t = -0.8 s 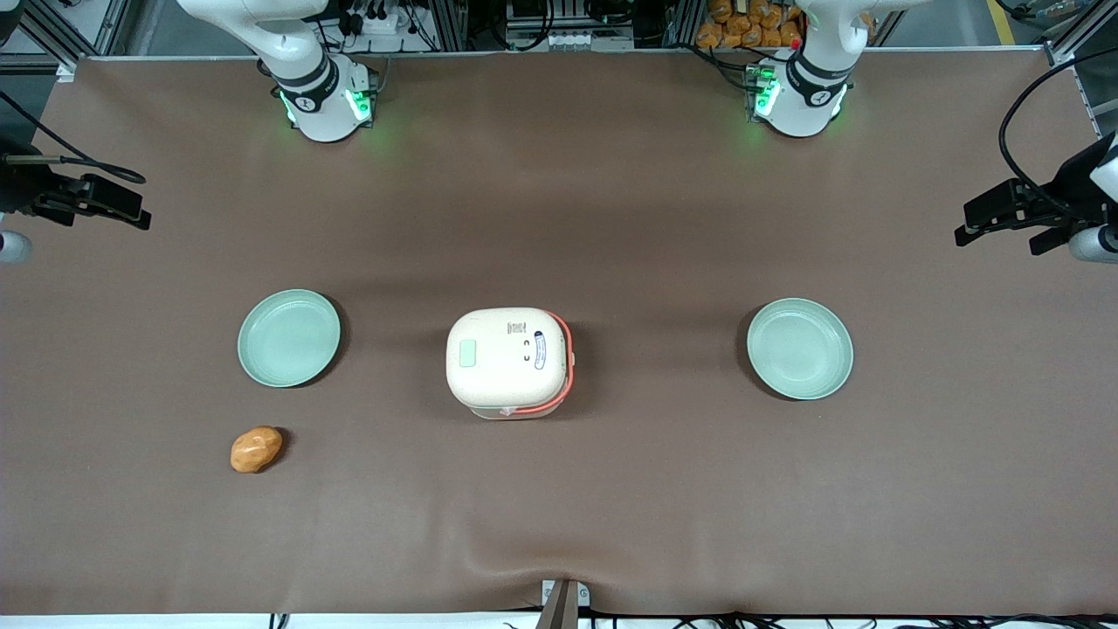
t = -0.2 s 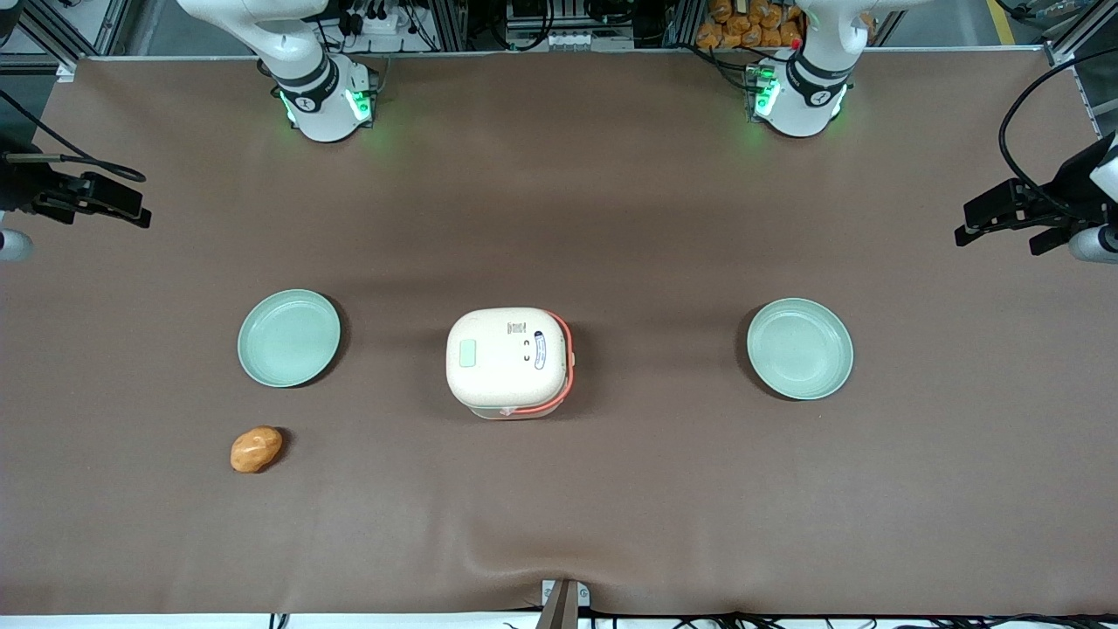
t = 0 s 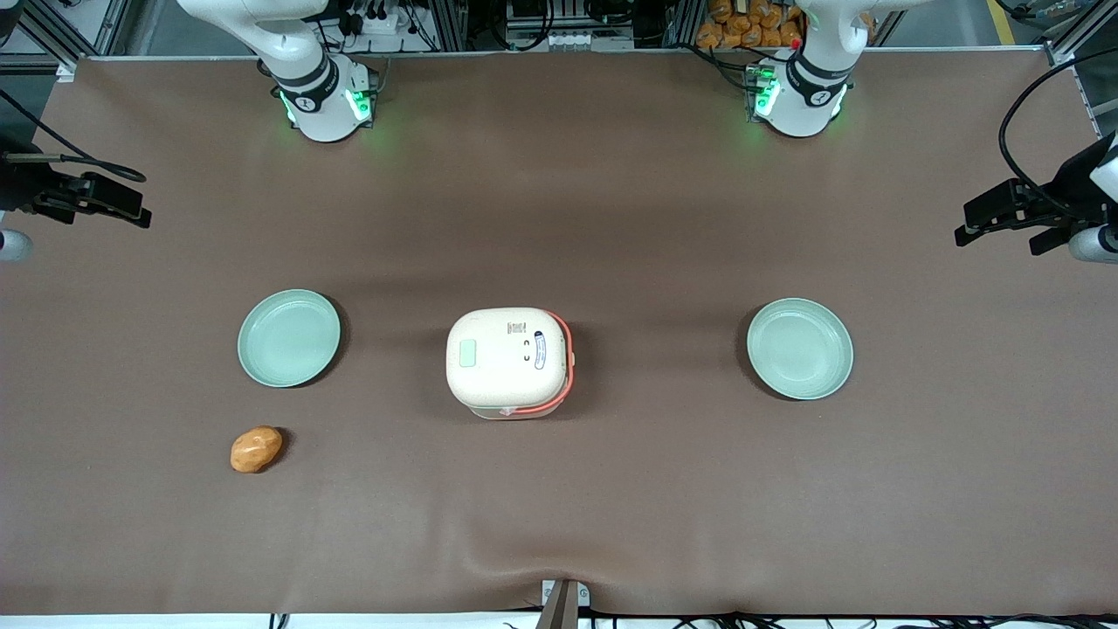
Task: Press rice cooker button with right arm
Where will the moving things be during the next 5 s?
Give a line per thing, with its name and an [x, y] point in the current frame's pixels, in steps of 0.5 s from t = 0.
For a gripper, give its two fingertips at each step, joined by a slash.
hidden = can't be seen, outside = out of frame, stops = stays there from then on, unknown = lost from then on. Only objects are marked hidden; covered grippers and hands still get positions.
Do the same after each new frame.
gripper: [78, 217]/[148, 221] [117, 219]/[188, 217] [257, 251]/[325, 238] [393, 291]/[433, 284] [433, 339]/[445, 337] [454, 355]/[465, 353] [460, 356]/[469, 354] stops

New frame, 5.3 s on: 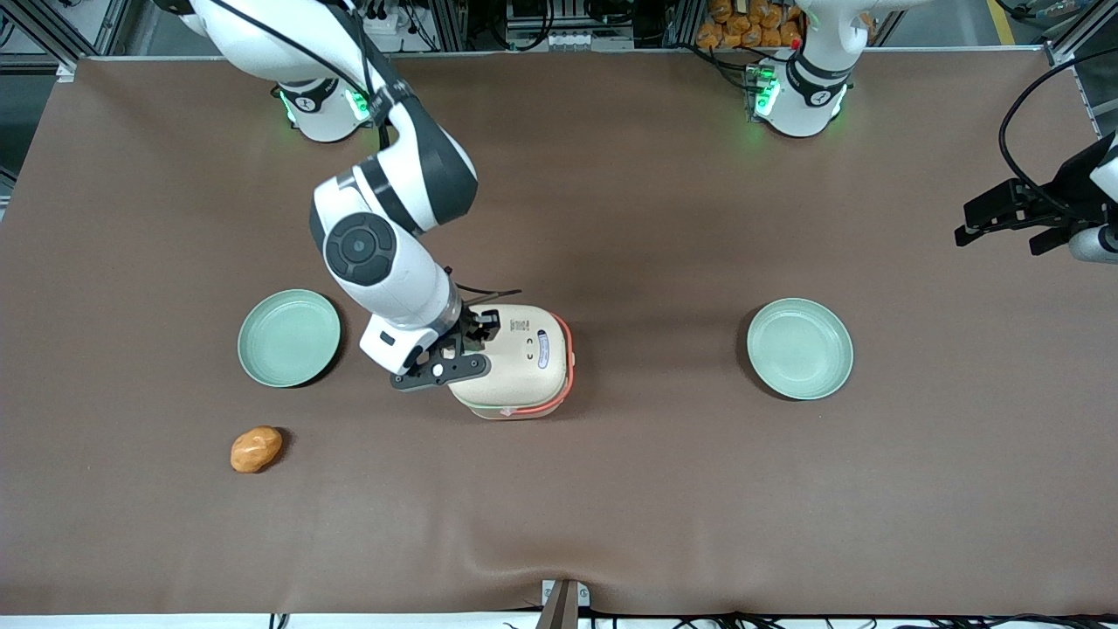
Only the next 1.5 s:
white rice cooker lid: [510, 355] [526, 347] [542, 340] [552, 335]
gripper: [462, 348]/[482, 344] [395, 309]/[453, 298] [231, 247]/[298, 244] [105, 243]/[174, 239]

